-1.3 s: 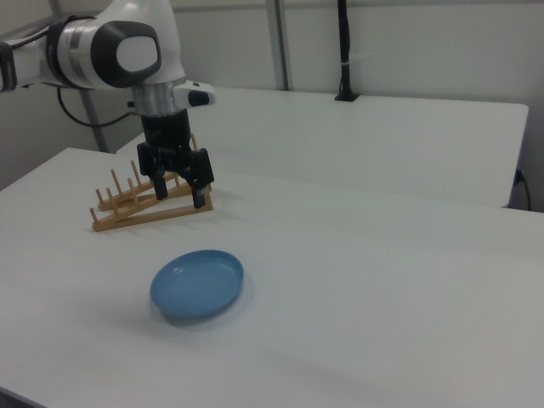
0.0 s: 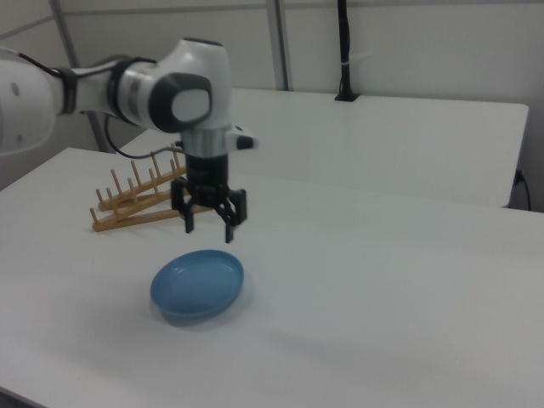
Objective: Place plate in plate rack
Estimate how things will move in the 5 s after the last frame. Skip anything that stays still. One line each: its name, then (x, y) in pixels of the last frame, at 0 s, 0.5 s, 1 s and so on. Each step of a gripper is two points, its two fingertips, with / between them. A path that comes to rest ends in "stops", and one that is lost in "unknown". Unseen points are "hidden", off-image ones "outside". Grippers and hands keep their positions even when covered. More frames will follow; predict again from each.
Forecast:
blue plate: (197, 285) (197, 285) (197, 285) (197, 285) (200, 264) (205, 236) (209, 208) (202, 165) (190, 127) (173, 131) (155, 136)
gripper: (226, 239)/(189, 230) (252, 266)/(218, 260) (254, 281)/(230, 276) (248, 285)/(234, 282) (242, 284)/(238, 284) (242, 280)/(239, 279) (250, 208)/(248, 208) (228, 148)/(227, 148) (201, 108)/(200, 108) (158, 87)/(157, 88) (141, 108)/(141, 109)

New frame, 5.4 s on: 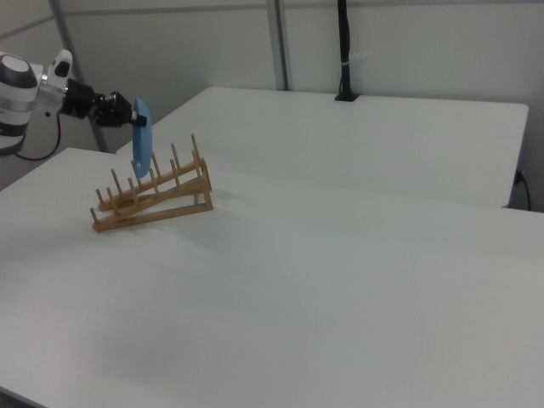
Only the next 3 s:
blue plate: (142, 139) (139, 149) (136, 159) (134, 167) stops
gripper: (143, 121)/(142, 121) (133, 140)/(132, 141) (134, 143)/(130, 148) (134, 147)/(120, 148) (125, 167)/(104, 160) (184, 193)/(155, 185) (198, 201)/(165, 193)

